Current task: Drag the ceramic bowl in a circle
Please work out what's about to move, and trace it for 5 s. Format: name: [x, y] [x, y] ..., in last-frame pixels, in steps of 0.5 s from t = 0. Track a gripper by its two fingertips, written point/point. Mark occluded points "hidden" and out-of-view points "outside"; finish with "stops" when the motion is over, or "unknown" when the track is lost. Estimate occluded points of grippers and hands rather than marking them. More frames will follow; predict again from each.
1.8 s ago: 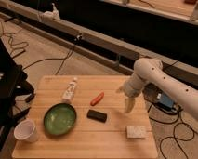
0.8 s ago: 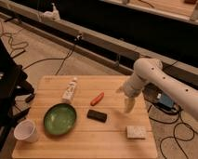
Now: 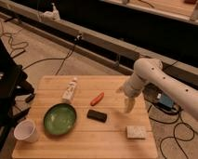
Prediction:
green ceramic bowl: [60, 119] [60, 119] [60, 119] [60, 119] [60, 119] [60, 119] [60, 119] [60, 120] [60, 120] [62, 118] [71, 117]
robot's right gripper: [125, 113]/[118, 95] [126, 114]/[119, 95] [120, 114]/[112, 95] [103, 118]/[93, 100] [86, 127]/[72, 111] [85, 128]/[71, 112] [84, 127]/[71, 112] [77, 133]/[65, 119] [72, 133]/[66, 126] [74, 129]/[73, 128] [81, 129]/[81, 128]

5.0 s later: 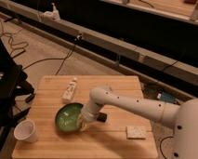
green ceramic bowl: [71, 117] [76, 114] [70, 117] [65, 121] [71, 118] [71, 113] [63, 115] [67, 123] [76, 115] [66, 114] [61, 124]
robot's right gripper: [81, 129]/[81, 128] [84, 124]/[84, 123] [74, 123]/[73, 122] [70, 134]/[70, 133] [83, 134]/[82, 133] [80, 124]/[79, 122] [69, 127]/[69, 126] [78, 136]/[77, 135] [87, 129]/[86, 128] [73, 126]/[72, 125] [70, 138]/[69, 137]

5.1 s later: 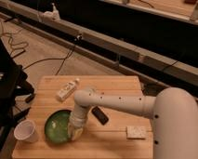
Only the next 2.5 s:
green ceramic bowl: [61, 127] [72, 120] [69, 113] [58, 120] [72, 124] [80, 112]
robot's right gripper: [73, 139]/[72, 138] [85, 133]/[84, 132] [76, 124]/[75, 123] [68, 132]/[67, 131] [83, 137]/[82, 136] [88, 126]/[87, 125]

